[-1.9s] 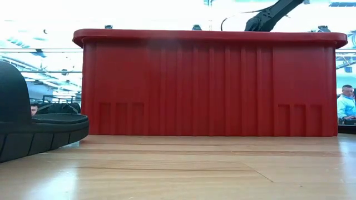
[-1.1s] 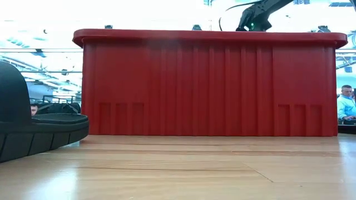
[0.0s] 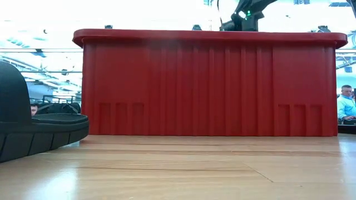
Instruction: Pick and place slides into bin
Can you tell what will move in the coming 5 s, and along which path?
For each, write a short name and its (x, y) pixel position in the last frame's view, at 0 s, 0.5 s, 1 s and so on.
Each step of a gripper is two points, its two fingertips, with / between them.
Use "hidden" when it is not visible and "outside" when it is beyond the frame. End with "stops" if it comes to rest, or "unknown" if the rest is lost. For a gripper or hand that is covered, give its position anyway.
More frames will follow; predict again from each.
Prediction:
robot's right gripper: (244, 80)/(242, 83) (237, 83)/(237, 83) (244, 99)/(244, 99) (241, 102)/(241, 102) (230, 82)/(230, 82) (243, 93)/(243, 93) (242, 87)/(242, 87) (211, 13)/(211, 13) outside outside outside

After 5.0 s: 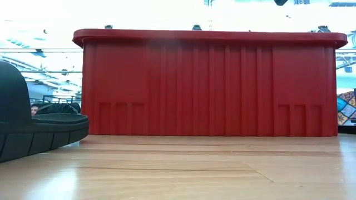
black slide sandal: (34, 118) (34, 118) (34, 118) (34, 118) (37, 100) (40, 73) hidden hidden (177, 3) (194, 7) (212, 12)
robot's left gripper: outside outside outside outside outside outside outside outside (179, 6)/(179, 6) (204, 39)/(204, 39) (214, 8)/(214, 8)
robot's right gripper: outside outside outside outside outside outside outside outside outside (264, 3)/(264, 3) outside

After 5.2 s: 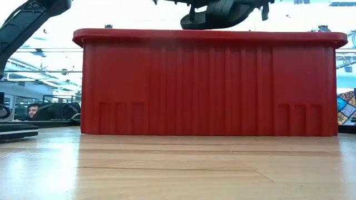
black slide sandal: (219, 13) (215, 15) (216, 14) (216, 13) (213, 12) (211, 10) (214, 11) (215, 10) (213, 12) (214, 16) (216, 18)
robot's left gripper: outside outside outside outside outside outside (211, 1)/outside (214, 1)/outside (211, 1)/(211, 1) (197, 4)/(197, 4) (200, 8)/(200, 8)
robot's right gripper: (231, 2)/(231, 6) (223, 5)/(227, 14) (228, 1)/(231, 8) (227, 10)/(230, 13) outside/(223, 2) (220, 2)/(220, 2) (229, 3)/(229, 3) outside outside outside (245, 1)/(246, 5)

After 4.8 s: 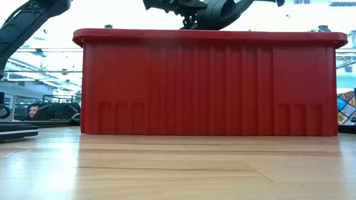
black slide sandal: (219, 14) (213, 18) (208, 15) (208, 14) (208, 14) (210, 16) (214, 19) (235, 35) hidden hidden hidden
robot's left gripper: (202, 5)/(202, 5) (196, 9)/(196, 9) outside outside outside outside (198, 7)/(197, 3) (192, 19)/(192, 5) (195, 15)/(194, 2) (194, 11)/(194, 2) (192, 13)/(192, 4)
robot's right gripper: outside/(246, 3) (245, 4)/(243, 3) (233, 18)/(233, 9) (232, 10)/(232, 0) (230, 4)/outside (226, 8)/(225, 1) (230, 20)/(230, 18) (240, 38)/(239, 37) (240, 56)/(240, 55) (236, 63)/(236, 62) (239, 68)/(239, 67)

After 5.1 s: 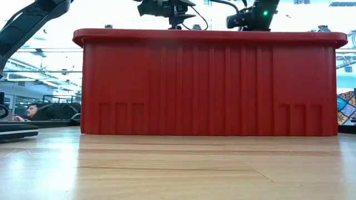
robot's left gripper: (192, 13)/(192, 4) (192, 11)/(191, 2) (192, 10)/(191, 1) (192, 10)/(191, 1) (188, 2)/outside outside outside outside outside outside outside
robot's right gripper: (239, 70)/(239, 69) (244, 74)/(242, 75) (249, 72)/(246, 74) (240, 44)/(236, 52) (234, 64)/(229, 72) (228, 88)/(224, 93) (230, 91)/(228, 94) (228, 93)/(228, 93) (235, 95)/(235, 95) (233, 90)/(233, 93) (219, 41)/(220, 45)

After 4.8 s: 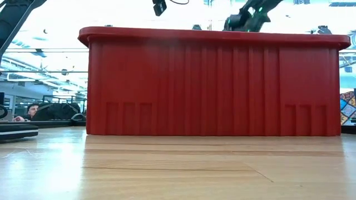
robot's right gripper: (226, 70)/(226, 74) outside outside outside outside outside outside outside outside outside outside

